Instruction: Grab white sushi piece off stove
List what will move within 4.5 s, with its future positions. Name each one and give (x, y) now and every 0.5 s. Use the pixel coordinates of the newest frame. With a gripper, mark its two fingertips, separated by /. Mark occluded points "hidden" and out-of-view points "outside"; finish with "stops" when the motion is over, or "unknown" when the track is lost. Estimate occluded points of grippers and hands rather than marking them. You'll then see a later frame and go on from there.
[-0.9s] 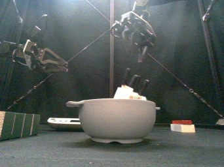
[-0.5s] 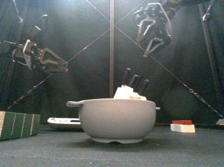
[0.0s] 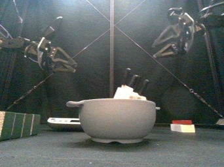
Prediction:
robot's left gripper: (73, 69)/(75, 62) (78, 85)/(83, 81) (89, 98)/(92, 98) (88, 103)/(92, 103) (90, 102)/(95, 102) (90, 104)/(94, 104) (90, 104)/(94, 105) (89, 104)/(94, 104) (87, 104)/(91, 104) (86, 105)/(90, 105)
robot's right gripper: (155, 43)/(155, 55) (160, 50)/(161, 59) (167, 50)/(168, 60) (168, 52)/(169, 62) (168, 53)/(169, 62) stops

